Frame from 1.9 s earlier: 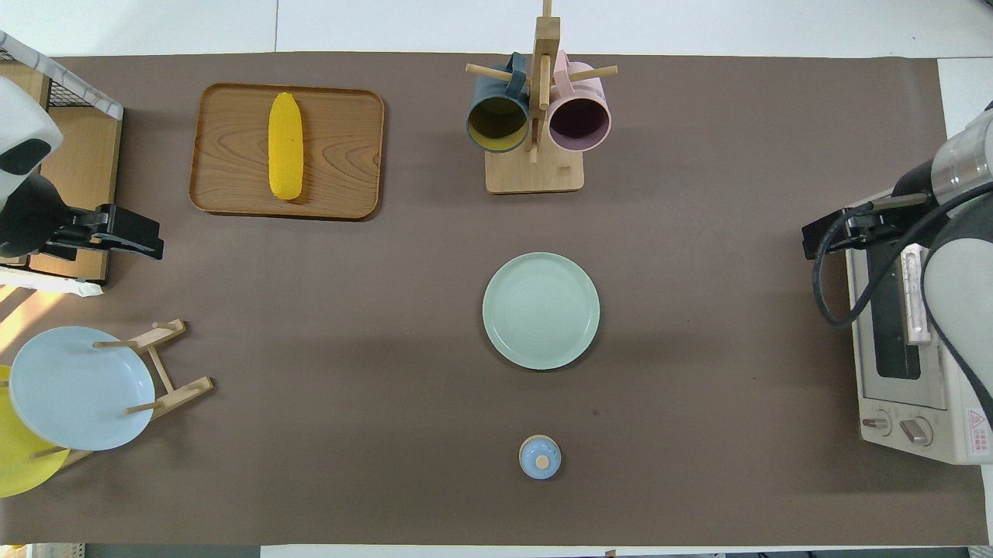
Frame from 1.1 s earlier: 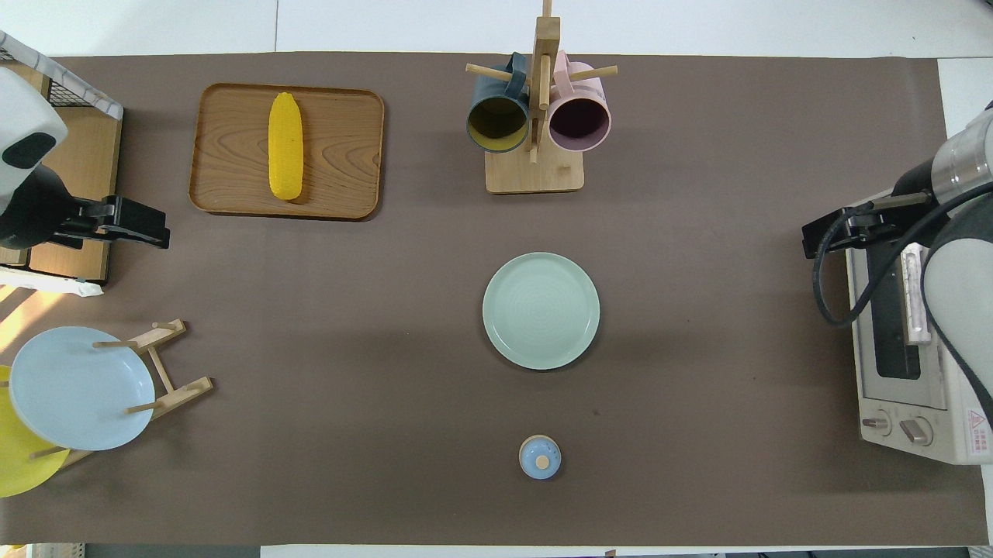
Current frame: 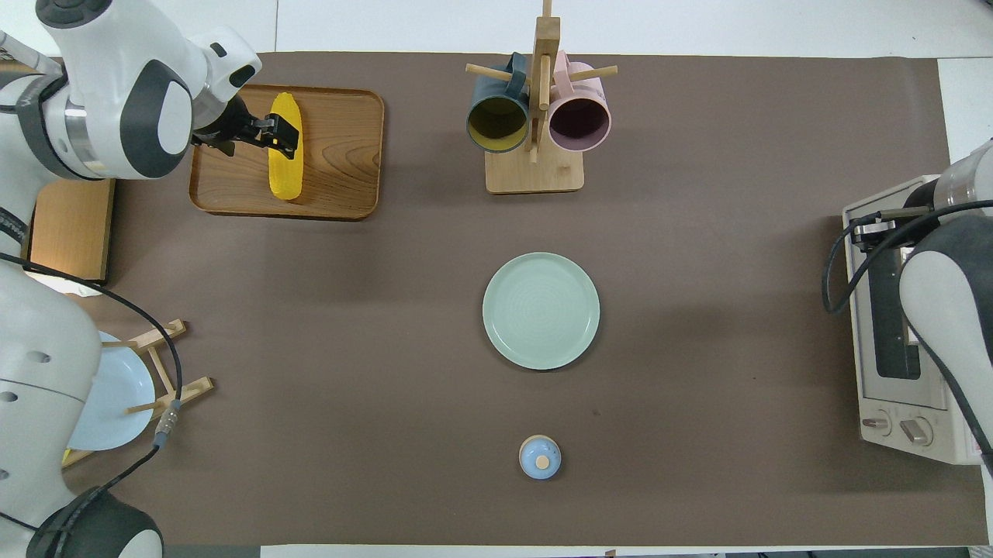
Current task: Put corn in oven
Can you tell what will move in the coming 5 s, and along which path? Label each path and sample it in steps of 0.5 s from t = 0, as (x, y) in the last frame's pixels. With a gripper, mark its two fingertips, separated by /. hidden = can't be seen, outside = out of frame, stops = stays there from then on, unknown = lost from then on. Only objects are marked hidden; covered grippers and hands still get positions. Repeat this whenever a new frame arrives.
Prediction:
yellow corn cob: (285, 146) (285, 146) (285, 146) (287, 142) (307, 155) (369, 204) (482, 288) (536, 324) (536, 314) (527, 302) (527, 305)
toaster oven door: (892, 295) (892, 295) (892, 295) (892, 295) (881, 296) (855, 298) (822, 301) (807, 303) (805, 304) (805, 304) hidden
robot's left gripper: (286, 150)/(230, 148) (297, 144)/(244, 141) (306, 154)/(257, 150) (303, 156)/(274, 154) (303, 132)/(271, 137) (404, 223)/(368, 229) (516, 306)/(483, 309) (560, 330)/(529, 333) (560, 325)/(529, 328) (547, 296)/(514, 301) (551, 290)/(496, 299)
robot's right gripper: (868, 243)/(867, 243) (902, 258)/(901, 258) (911, 267)/(910, 267) (917, 269)/(916, 269) (909, 270)/(908, 271) (836, 274)/(836, 274) (765, 278)/(764, 278) (744, 282)/(744, 282) (707, 277)/(705, 277) (762, 264)/(711, 268) (769, 265)/(715, 268)

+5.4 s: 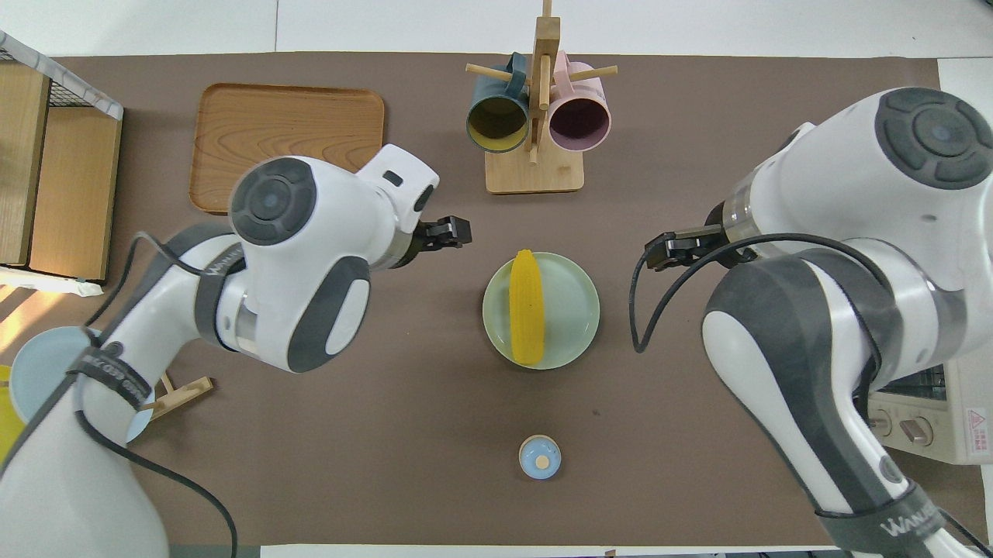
yellow corn cob: (527, 307) (527, 307) hidden (527, 307) hidden (564, 294) (631, 280) (728, 279) hidden hidden hidden
pale green plate: (541, 310) (541, 310) (541, 310) (541, 310) (537, 309) (566, 300) (617, 292) hidden hidden hidden hidden
robot's left gripper: (458, 238)/(399, 250) (295, 176)/(229, 189) (175, 202)/(104, 205) (177, 241)/(105, 242) (174, 242)/(98, 240) (156, 255)/(75, 252) stops
robot's right gripper: (723, 257)/(662, 263) (591, 264)/(528, 270) (506, 282)/(450, 284) (493, 290)/(444, 293) (496, 301)/(470, 302) (505, 301)/(498, 302) (540, 285)/(539, 285) (637, 292)/(636, 292) (753, 290)/(752, 289) (824, 278)/(823, 278) (838, 281)/(832, 280)

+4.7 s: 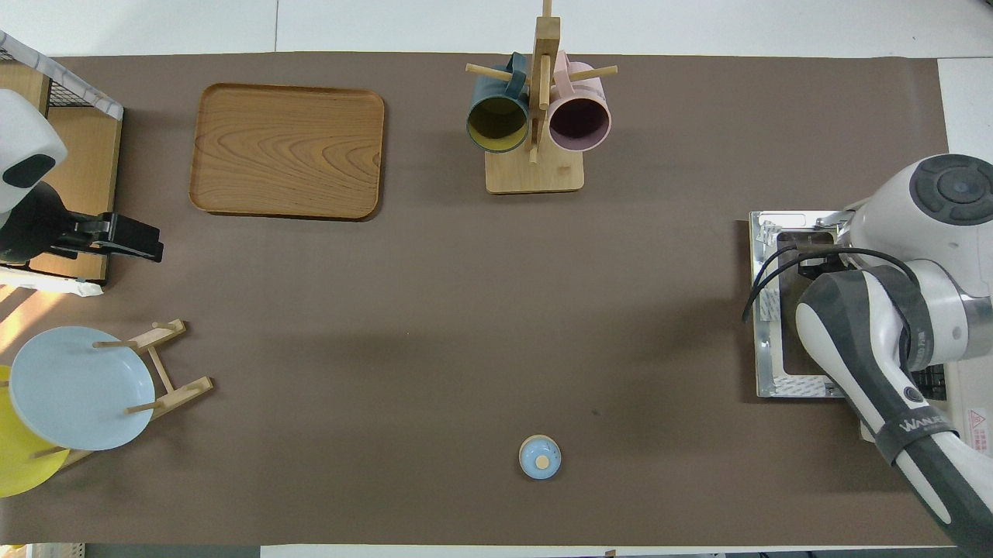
toaster oven door: (805, 304) (805, 304) (805, 304) (805, 304) (805, 304) (805, 304) (809, 303) (829, 300) (865, 297) (887, 295) (892, 295)
robot's right gripper: (835, 279)/(833, 279) (842, 284)/(820, 282) (835, 277)/(802, 274) (738, 271)/(738, 271) (733, 294)/(732, 294) (746, 299)/(746, 299) (749, 301)/(748, 301) (787, 289)/(787, 290) (873, 282)/(873, 282) (905, 281)/(905, 281) (911, 280)/(910, 281)

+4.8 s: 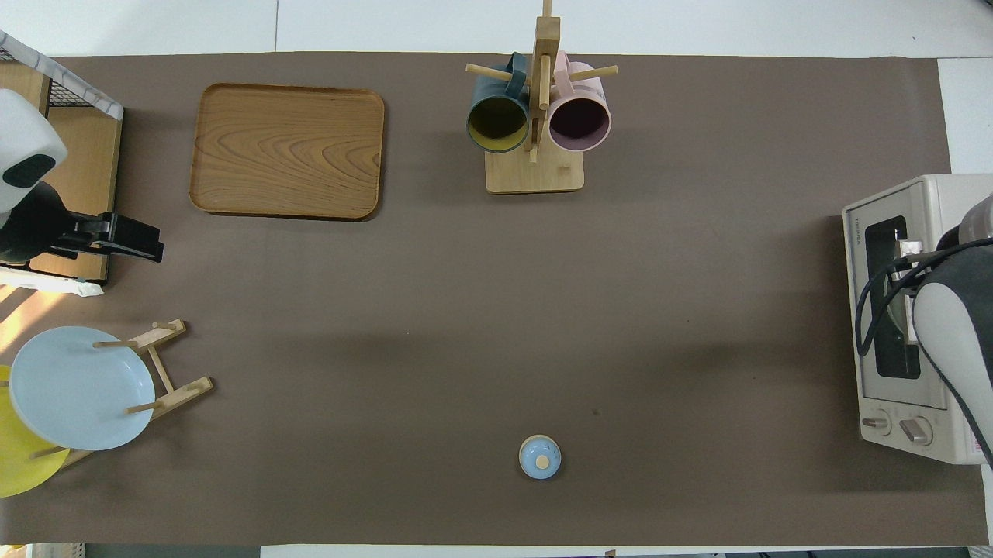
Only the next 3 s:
robot's right gripper: (919, 287)/(918, 287) (868, 269)/(853, 272) (883, 260)/(810, 273) (895, 245)/(816, 260) (901, 242)/(820, 256) (916, 235)/(834, 248) (918, 241)/(836, 254)

